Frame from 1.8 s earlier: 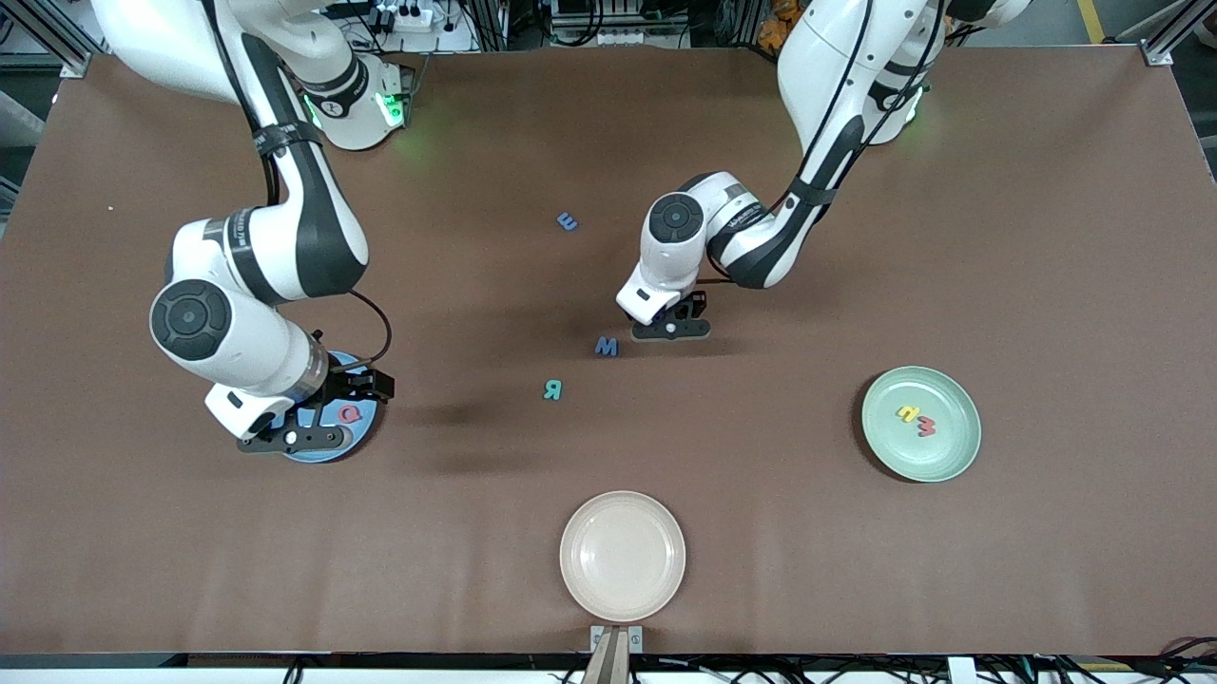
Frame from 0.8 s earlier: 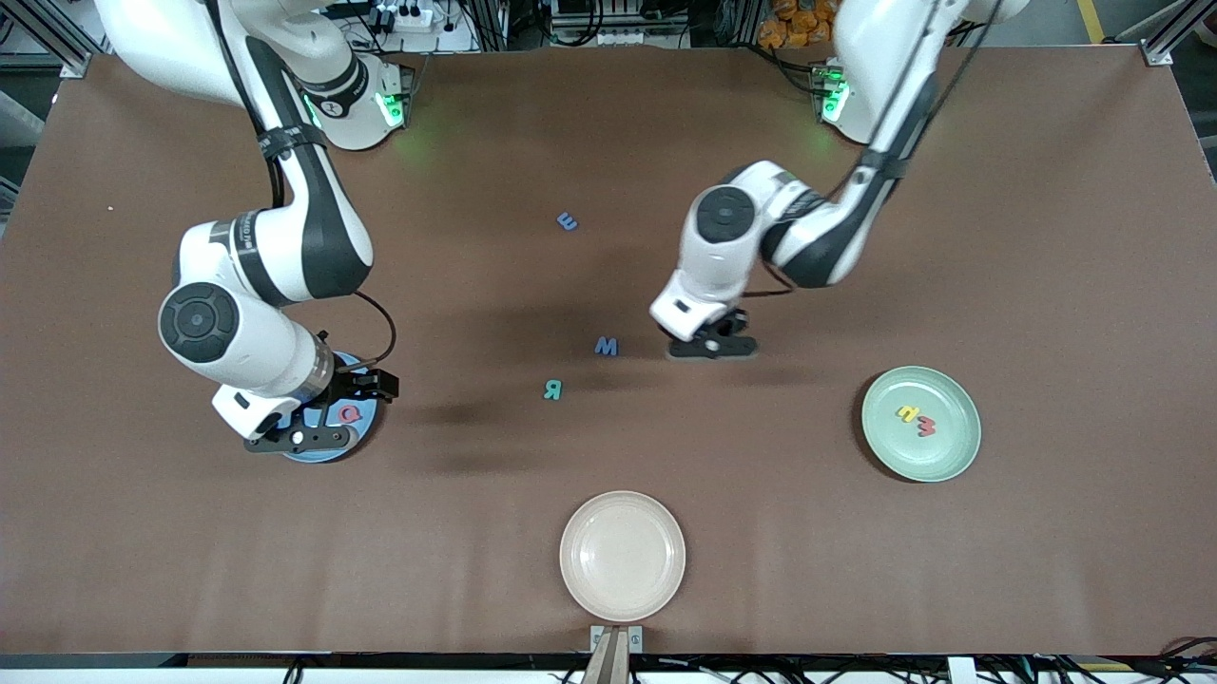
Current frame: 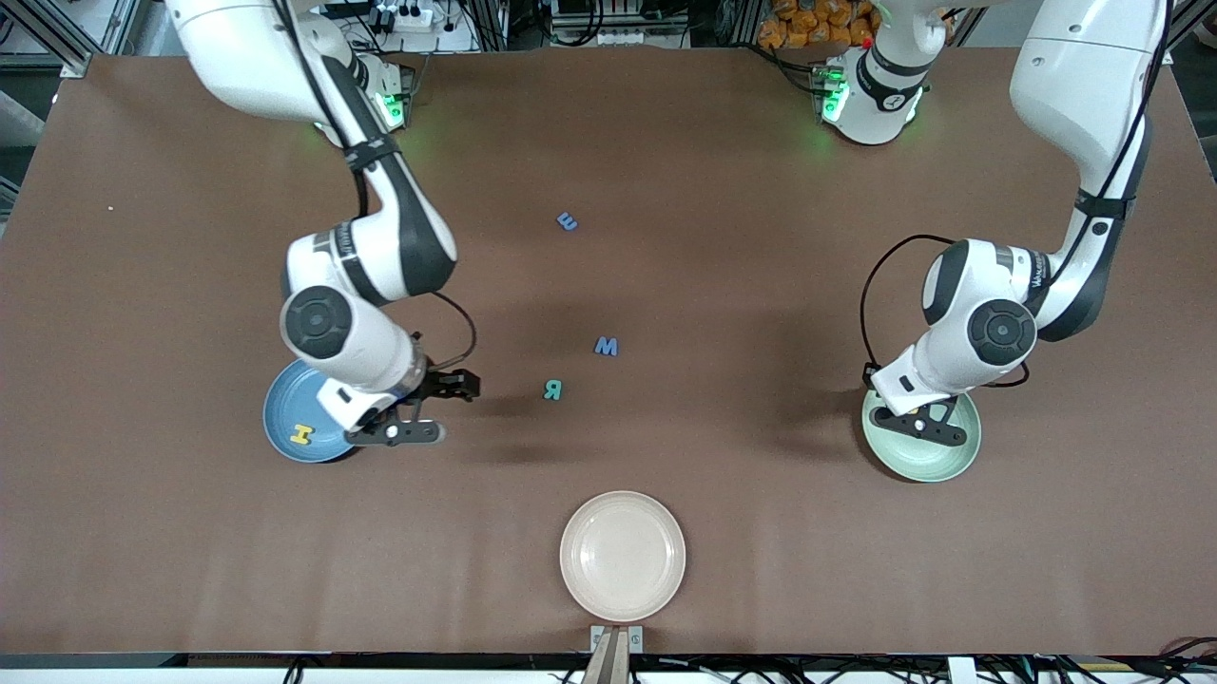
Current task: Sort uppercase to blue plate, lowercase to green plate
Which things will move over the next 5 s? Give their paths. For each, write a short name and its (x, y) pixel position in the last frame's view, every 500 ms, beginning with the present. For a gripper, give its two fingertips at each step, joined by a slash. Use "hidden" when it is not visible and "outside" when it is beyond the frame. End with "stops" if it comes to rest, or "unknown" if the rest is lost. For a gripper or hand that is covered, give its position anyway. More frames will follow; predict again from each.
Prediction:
robot's left gripper: (880, 393)/(895, 397) (885, 397)/(921, 405) (879, 396)/(936, 409) (877, 375)/(939, 388) (857, 346)/(922, 356) (735, 281)/(797, 286) (639, 227)/(694, 228) (601, 215)/(651, 214) (569, 210)/(619, 213) (542, 217)/(590, 218) (537, 230)/(581, 216)
robot's right gripper: (408, 398)/(464, 396) (476, 387)/(528, 392) (506, 395)/(556, 403) (522, 394)/(570, 401) (525, 392)/(574, 398) (525, 390)/(573, 396) (543, 390)/(565, 393) (543, 394)/(558, 396) (472, 425)/(488, 425) (355, 430)/(372, 428) (289, 419)/(307, 415)

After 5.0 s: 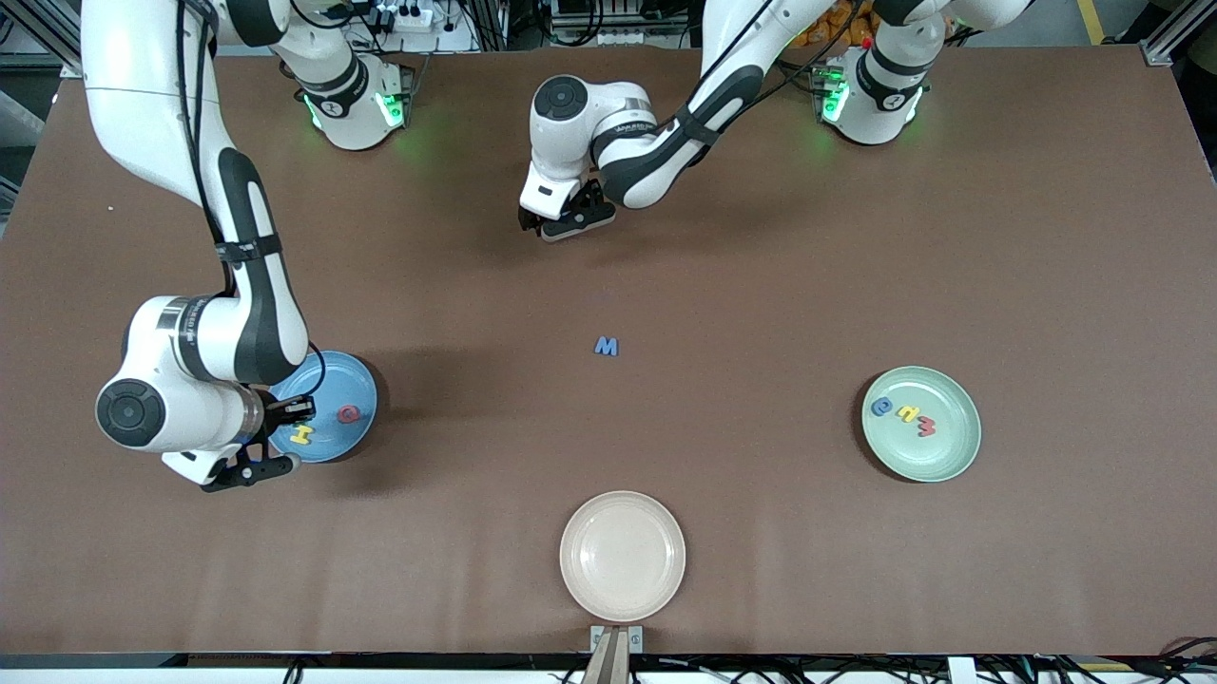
blue lowercase m: hidden hidden hidden hidden hidden hidden (588, 270) hidden hidden (939, 429) (940, 439)
robot's left gripper: (537, 231)/(580, 217) (548, 233)/(583, 218) (550, 229)/(583, 214) (551, 227)/(581, 213) (553, 226)/(575, 215) (556, 222)/(568, 216) (565, 255)/(578, 250) (711, 338)/(727, 334) (879, 389)/(897, 390) (948, 405)/(966, 408) (935, 415)/(993, 425)
robot's right gripper: (288, 418)/(307, 414) (284, 416)/(332, 404) (333, 421)/(385, 408) (329, 430)/(381, 417) (317, 436)/(370, 425) (319, 436)/(372, 425) (320, 436)/(373, 424) (369, 430)/(421, 412) (448, 413)/(496, 386) (511, 395)/(548, 357) (572, 380)/(597, 338)

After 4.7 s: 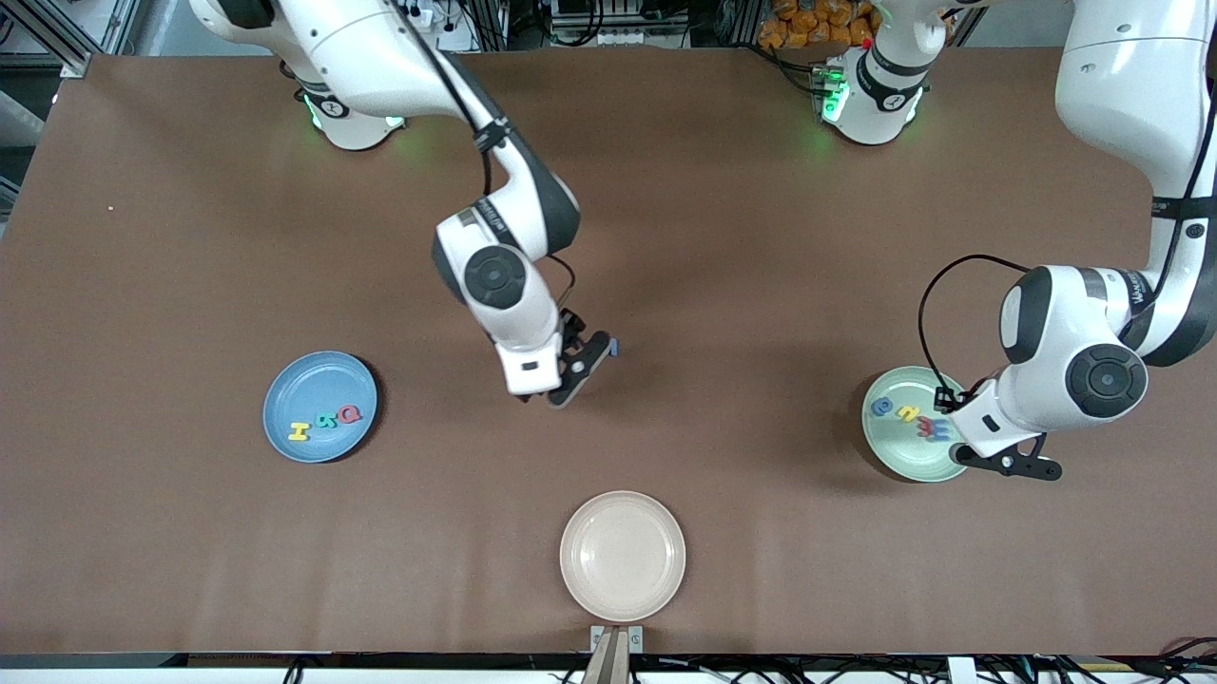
robot's left gripper: (946, 409)/(977, 414) (942, 417)/(1007, 428) (973, 382)/(1049, 393) (1002, 338)/(1081, 346) (1020, 307)/(1101, 311) (1020, 302)/(1101, 304) stops
robot's right gripper: (537, 390)/(570, 348) (574, 380)/(596, 338) (582, 385)/(600, 343) (588, 383)/(606, 341) (594, 379)/(611, 338) (605, 372)/(621, 330) (610, 361)/(626, 319) (604, 352)/(621, 309) (615, 341)/(631, 298) stops

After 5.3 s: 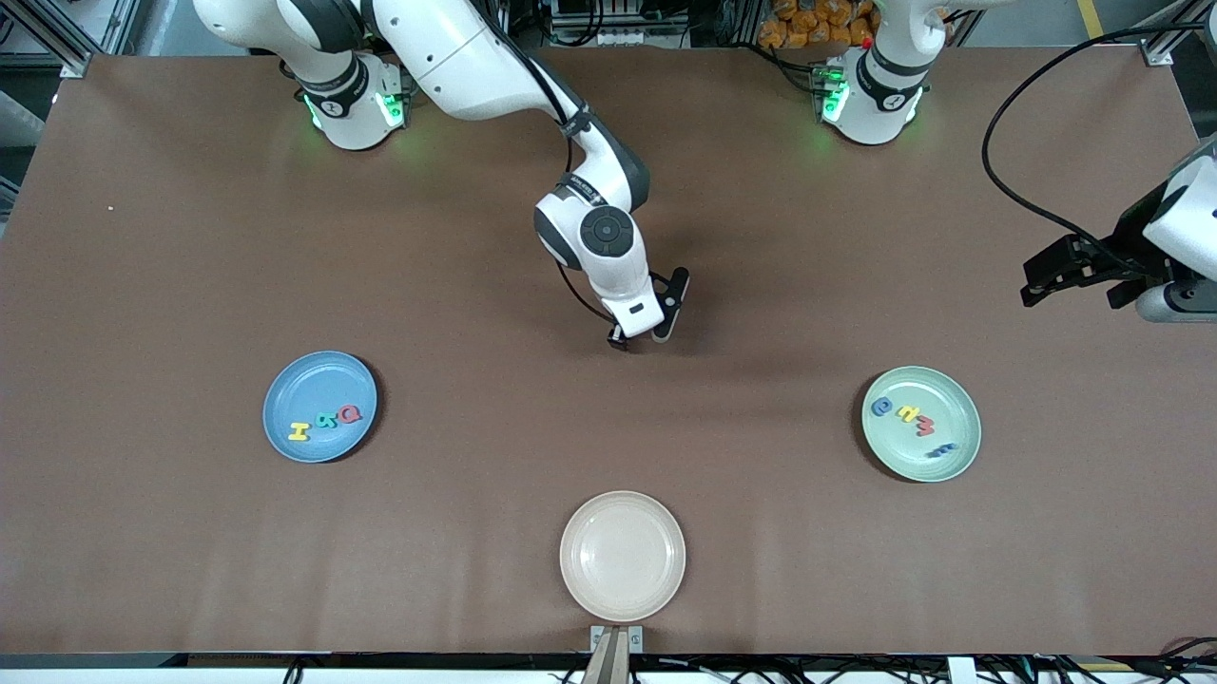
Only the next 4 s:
robot's left gripper: (1027, 301)/(1107, 301) (1020, 304)/(1098, 305) (1013, 308)/(1090, 309) (996, 313)/(1072, 315) (1035, 312)/(1116, 310) (1052, 307)/(1134, 304) (1052, 307)/(1134, 304) (1054, 305)/(1137, 302) (1062, 295)/(1146, 292)
robot's right gripper: (629, 334)/(635, 316) (606, 360)/(613, 344) (535, 412)/(547, 396) (417, 458)/(434, 444) (309, 430)/(328, 419) (274, 393)/(296, 383) (253, 406)/(304, 383) (209, 403)/(266, 380) (161, 368)/(226, 349)

